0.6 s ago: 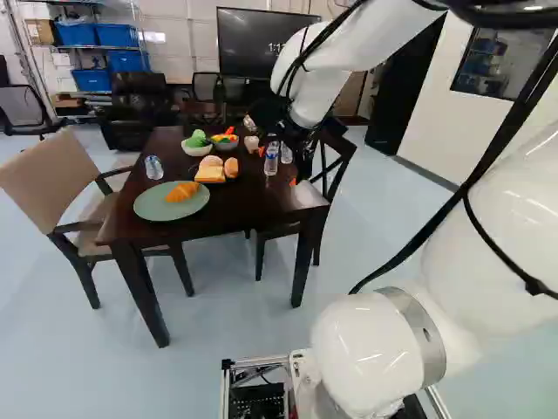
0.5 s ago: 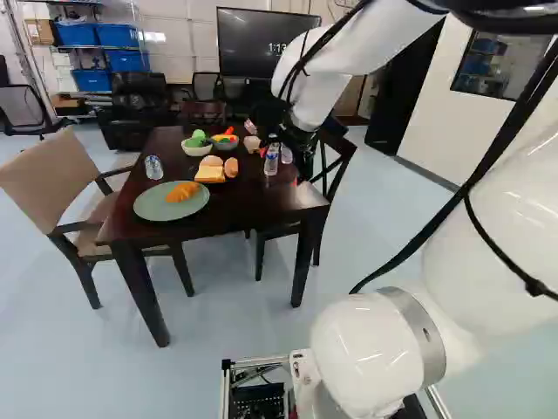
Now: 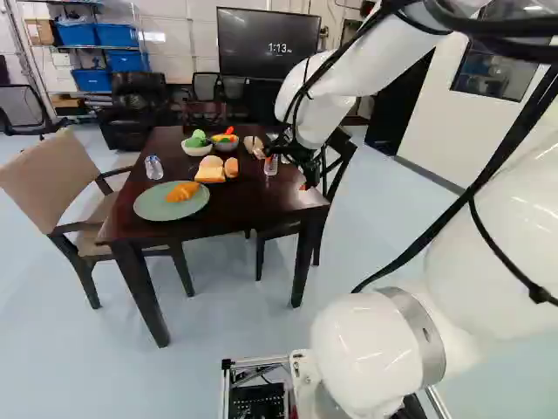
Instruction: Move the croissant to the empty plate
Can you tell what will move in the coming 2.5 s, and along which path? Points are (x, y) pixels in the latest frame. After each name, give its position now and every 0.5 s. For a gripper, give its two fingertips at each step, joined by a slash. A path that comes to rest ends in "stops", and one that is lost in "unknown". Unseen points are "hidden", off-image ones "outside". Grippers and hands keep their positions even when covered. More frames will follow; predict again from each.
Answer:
robot's right gripper: (272, 166)/(301, 190) (279, 173)/(310, 192) (284, 180)/(318, 192) (286, 185)/(322, 192) (287, 189)/(324, 192) (288, 192)/(325, 192)

